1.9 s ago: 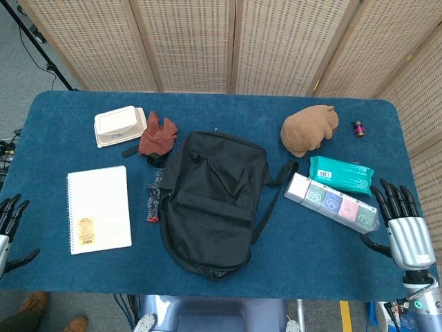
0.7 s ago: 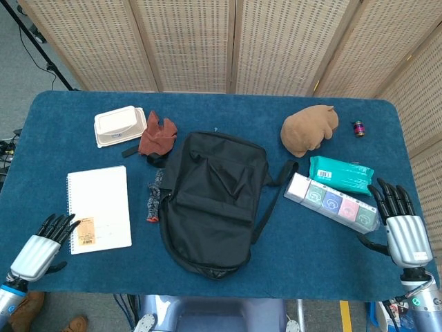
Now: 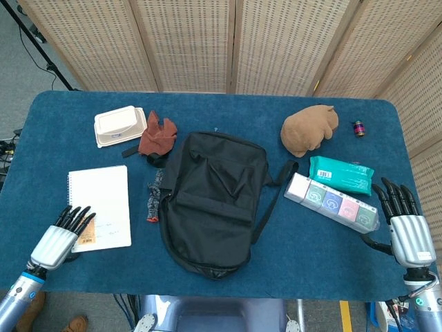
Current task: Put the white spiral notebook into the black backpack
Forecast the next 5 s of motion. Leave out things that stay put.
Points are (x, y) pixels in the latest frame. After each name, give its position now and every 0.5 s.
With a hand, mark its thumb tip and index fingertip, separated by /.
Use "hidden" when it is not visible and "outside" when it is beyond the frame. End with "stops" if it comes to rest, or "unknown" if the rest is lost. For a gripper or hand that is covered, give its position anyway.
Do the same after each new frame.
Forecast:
white spiral notebook: (99, 209) (110, 198) (115, 196) (117, 195) (119, 192) (121, 183) (122, 172) (117, 164) (115, 165) (114, 168) (113, 168)
left robot hand: (80, 254)/(95, 214) (80, 232)/(92, 199) (84, 227)/(96, 192) (87, 224)/(100, 188) (90, 217)/(98, 196) (93, 205)/(95, 191) (94, 180)/(96, 170) (91, 164)/(94, 155) (88, 164)/(92, 155) (87, 166)/(91, 158) (86, 167)/(89, 159)
right robot hand: (361, 235)/(372, 184) (360, 235)/(372, 185) (360, 235)/(370, 185) (359, 236)/(370, 186) (358, 238)/(367, 187) (346, 246)/(346, 195) (318, 254)/(303, 205) (283, 262)/(263, 218) (254, 276)/(227, 238) (239, 271)/(214, 238) (234, 261)/(213, 233)

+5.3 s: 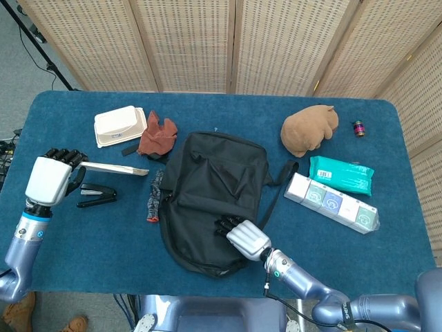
white spiral notebook: (111, 168) (109, 169) (107, 171) (104, 175) (123, 204) (156, 221) (185, 227) (198, 236) (205, 239) (211, 231) (216, 223)
left robot hand: (84, 167)/(88, 159) (82, 168)/(85, 160) (77, 170)/(82, 163) (68, 175)/(72, 168) (83, 201)/(87, 193) (117, 216)/(122, 208) (151, 222)/(157, 214) (169, 234)/(175, 226) (176, 243)/(182, 238) (186, 243)/(192, 238) (199, 239)/(205, 232)
right robot hand: (233, 256)/(215, 232) (232, 245)/(223, 232) (234, 232)/(227, 221) (243, 211)/(238, 196) (260, 196)/(256, 180) (261, 195)/(258, 179) (260, 197)/(256, 180) (261, 198)/(257, 181) (259, 199)/(255, 182) (256, 201)/(253, 184) (256, 203)/(251, 186)

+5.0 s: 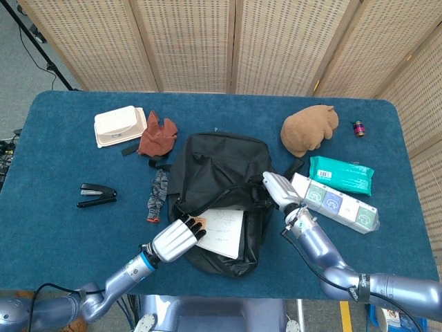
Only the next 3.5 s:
white spiral notebook: (216, 223) (221, 206) (223, 196) (222, 195) (221, 196) (208, 199) (200, 202) hidden
black backpack: (220, 203) (220, 203) (221, 200) (221, 199) (221, 199) (211, 202) (204, 204) (202, 205)
left robot hand: (199, 239)/(205, 232) (208, 228)/(214, 220) (212, 219)/(218, 210) (212, 221)/(220, 206) (191, 233)/(208, 206) (148, 233)/(164, 197) (126, 224)/(135, 182) (113, 213)/(117, 168)
right robot hand: (256, 203)/(251, 186) (251, 208)/(247, 191) (250, 209)/(247, 193) (252, 207)/(249, 190) (259, 203)/(255, 186) (264, 206)/(260, 189) (266, 212)/(262, 196) (260, 241)/(250, 203)

